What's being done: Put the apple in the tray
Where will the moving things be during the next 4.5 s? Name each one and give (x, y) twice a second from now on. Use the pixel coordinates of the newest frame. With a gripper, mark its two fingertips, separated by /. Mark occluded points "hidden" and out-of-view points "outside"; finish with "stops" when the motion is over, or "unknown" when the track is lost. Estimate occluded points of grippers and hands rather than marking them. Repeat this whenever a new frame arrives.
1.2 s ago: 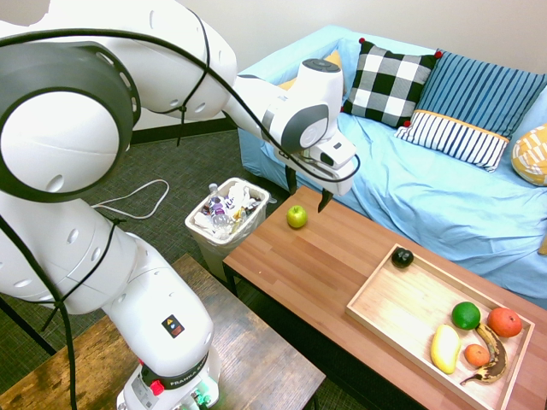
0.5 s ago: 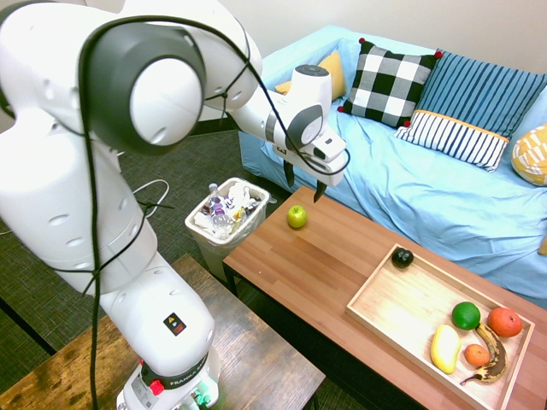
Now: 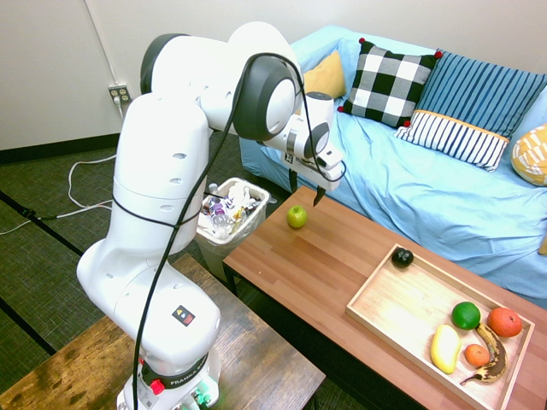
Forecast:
green apple: (297, 217) (297, 217) (297, 217) (296, 217) (315, 208) (358, 222) (411, 268) (418, 292) (416, 300) (415, 302)
gripper: (291, 197)/(273, 186) (286, 207)/(269, 196) (284, 215)/(268, 204) (283, 216)/(267, 206) (294, 204)/(280, 195) (353, 213)/(338, 200) (392, 265)/(378, 248) (394, 288)/(382, 270) (392, 297)/(380, 279) (392, 296)/(380, 278)

